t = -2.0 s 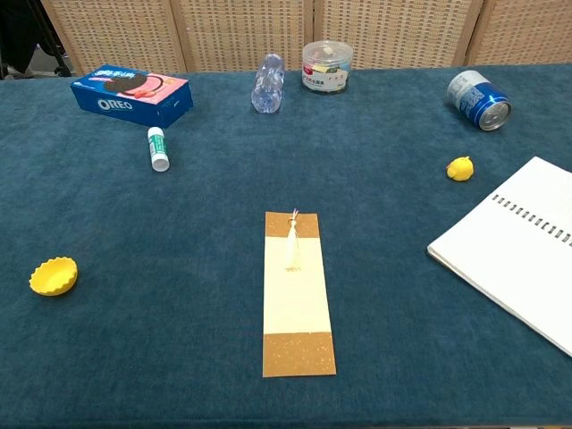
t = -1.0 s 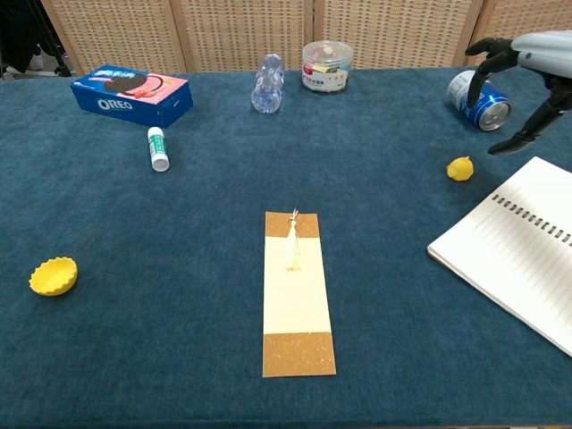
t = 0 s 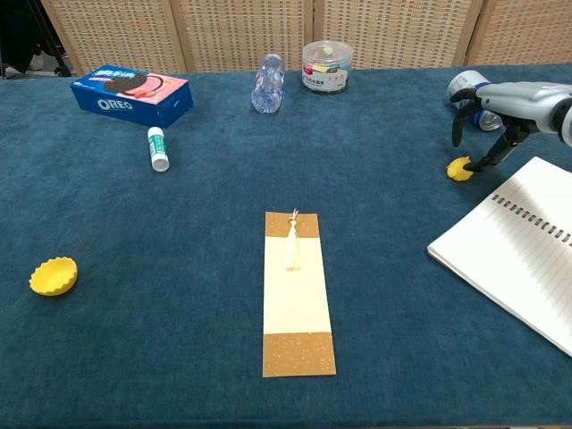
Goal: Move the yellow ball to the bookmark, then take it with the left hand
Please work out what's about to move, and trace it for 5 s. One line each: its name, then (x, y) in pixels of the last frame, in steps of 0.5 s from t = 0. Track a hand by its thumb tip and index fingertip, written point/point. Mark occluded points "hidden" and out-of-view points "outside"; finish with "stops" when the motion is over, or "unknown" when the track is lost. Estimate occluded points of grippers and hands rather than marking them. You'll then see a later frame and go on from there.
small yellow ball-shaped chick toy: (459, 169) (459, 169) (445, 166) (362, 172) (266, 211) (247, 240) (255, 245) stops
right robot hand: (465, 167)/(456, 145) (458, 174)/(450, 154) (444, 171)/(440, 154) (360, 178)/(356, 160) (262, 221)/(258, 199) (241, 250)/(239, 229) (251, 255)/(245, 232) (254, 247)/(238, 219) (306, 198)/(257, 122) (549, 77)/(570, 22) outside

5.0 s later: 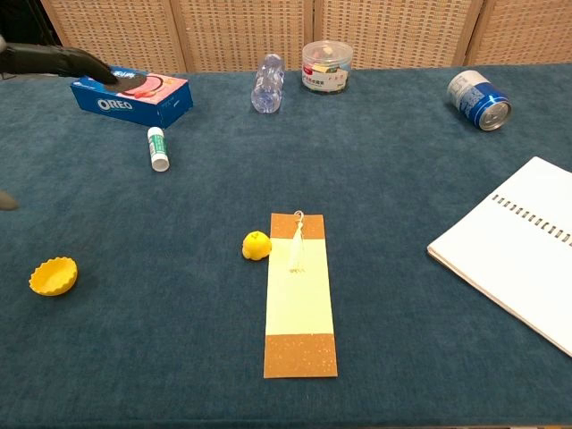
small yellow ball-shaped chick toy: (256, 246) (256, 246) (256, 246) (256, 246) (256, 245) (256, 243) (211, 205) (91, 197) (14, 248) (35, 269) (50, 273)
left robot hand: (16, 206)/(115, 82) (209, 242)/(256, 198) (242, 258)/(277, 219) (236, 256)/(267, 222) (242, 259)/(265, 236) (244, 254)/(265, 234) (200, 215)/(220, 194) (75, 208)/(103, 183) (4, 259)/(28, 233) (20, 280)/(49, 255) (31, 282)/(67, 250)

